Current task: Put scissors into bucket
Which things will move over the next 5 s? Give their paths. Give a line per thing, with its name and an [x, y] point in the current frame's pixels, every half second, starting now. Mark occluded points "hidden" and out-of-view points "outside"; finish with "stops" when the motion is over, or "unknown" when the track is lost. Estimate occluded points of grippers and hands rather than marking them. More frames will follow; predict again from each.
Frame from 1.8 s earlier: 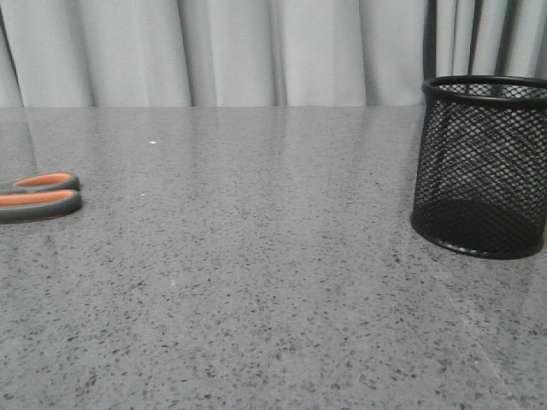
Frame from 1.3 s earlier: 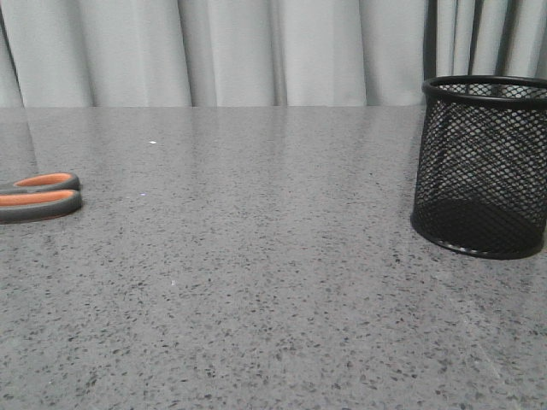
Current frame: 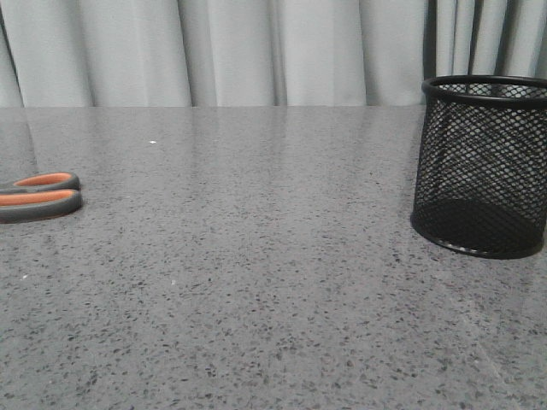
grey and orange scissors: [36, 198] [36, 198] [36, 198] [36, 198] [36, 197] [36, 198] [36, 203] [33, 139] [27, 28] hidden hidden

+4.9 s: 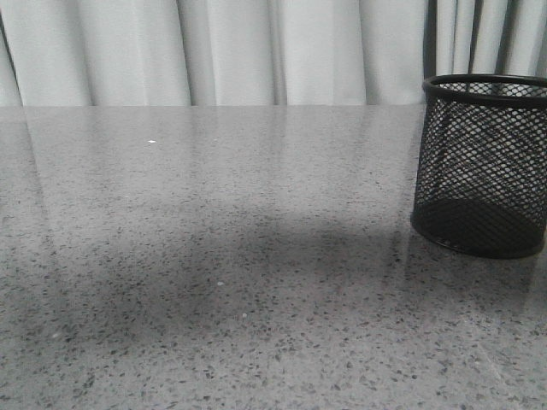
grey and orange scissors: hidden hidden hidden hidden [504, 99] [508, 119] stops

